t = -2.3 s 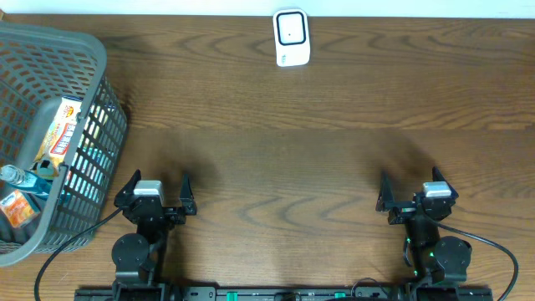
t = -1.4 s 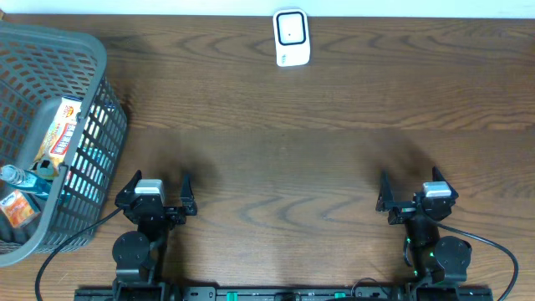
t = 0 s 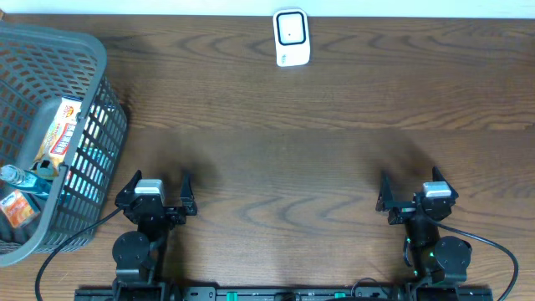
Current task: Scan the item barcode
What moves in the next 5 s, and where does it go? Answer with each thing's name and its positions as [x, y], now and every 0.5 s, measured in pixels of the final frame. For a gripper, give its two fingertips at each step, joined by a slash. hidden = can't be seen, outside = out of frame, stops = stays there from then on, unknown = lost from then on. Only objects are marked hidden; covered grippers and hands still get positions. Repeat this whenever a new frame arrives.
robot's left gripper: [140, 172]/[185, 172] [140, 172]/[185, 172] [140, 172]/[185, 172] [142, 172]/[186, 172] [149, 177]/[194, 183] [127, 170]/[181, 178] [129, 129]/[184, 139] [67, 105]/[126, 87] outside/[17, 96] outside/[1, 141] outside/[14, 159]

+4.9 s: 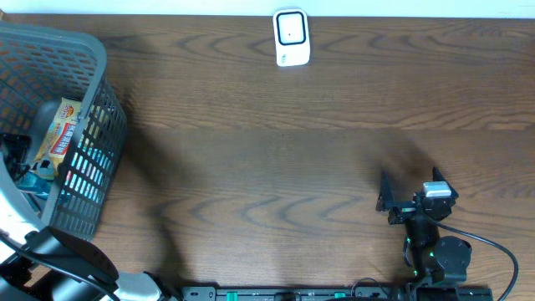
blue mouthwash bottle: [33, 183] [33, 183] [33, 183] [33, 183] [46, 179] [106, 157] [167, 136] [221, 126] [229, 138] [235, 140] [250, 132]
robot's left gripper: outside/[15, 161] [16, 198]/[33, 155] [25, 198]/[37, 165] [25, 191]/[31, 176] [17, 188]/[24, 172] outside [134, 99]/[147, 90] [207, 114]/[223, 115] [223, 132]/[237, 134] [223, 129]/[237, 135] [243, 119]/[259, 132]

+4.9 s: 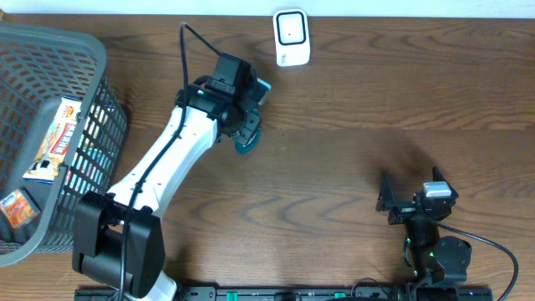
blue mouthwash bottle: [247, 133] [262, 130] stops
robot's left gripper: [239, 120]/[251, 128] [249, 119]/[266, 138] [241, 109]/[269, 137] [85, 65]/[149, 59] outside/[8, 107] [58, 192]/[66, 150] [62, 209]/[75, 169] [83, 185]/[83, 183] [67, 162]/[68, 161] [38, 175]/[46, 144] [82, 200]/[90, 171]

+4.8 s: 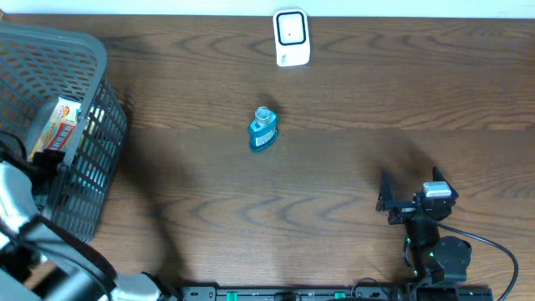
blue mouthwash bottle: [262, 130] [262, 130] [262, 130] [262, 130] [262, 130] hidden [247, 135] stops
light teal wipes packet: [82, 171] [82, 167] [82, 166] [44, 100] [190, 92] [302, 131] [315, 151] [311, 156] [308, 158] stops
robot's left gripper: [68, 195]/[75, 165] [83, 193]/[91, 166] [98, 168]/[99, 166] [36, 115]/[37, 112] [156, 85]/[158, 85] [302, 134]/[305, 135] [299, 155]/[301, 154] [304, 158]/[306, 158] [285, 159]/[313, 151] [308, 163]/[339, 166] [310, 134]/[353, 152]

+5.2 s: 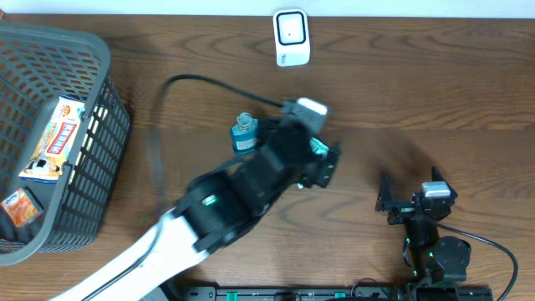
yellow snack bag: [61, 139] [61, 139] [61, 139] [61, 139] [61, 139] [58, 146] [55, 169] [57, 171] [57, 171] [57, 171] [50, 142]
robot's left gripper: [288, 120]/[335, 141] [128, 98]/[189, 88] [7, 145]/[39, 96] [12, 167]/[19, 121] [57, 187]/[64, 149] [63, 167]/[63, 165] outside [3, 167]/outside [48, 179]/[24, 142] [77, 195]/[56, 165] [66, 174]/[65, 171]

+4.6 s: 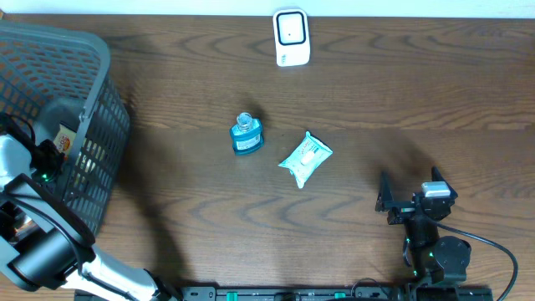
yellow snack bag: [57, 171] [49, 138] [18, 87] [114, 94] [233, 115] [326, 137] [345, 149] [349, 149] [353, 149] stops
robot's left gripper: [78, 196]/[58, 166] [66, 171]/[66, 169] outside [127, 90]/[129, 88] [231, 119]/[234, 120] [319, 133]/[321, 135] [327, 138]/[335, 147] [336, 135]/[337, 136] [303, 101]/[305, 102] [54, 52]/[56, 51] outside

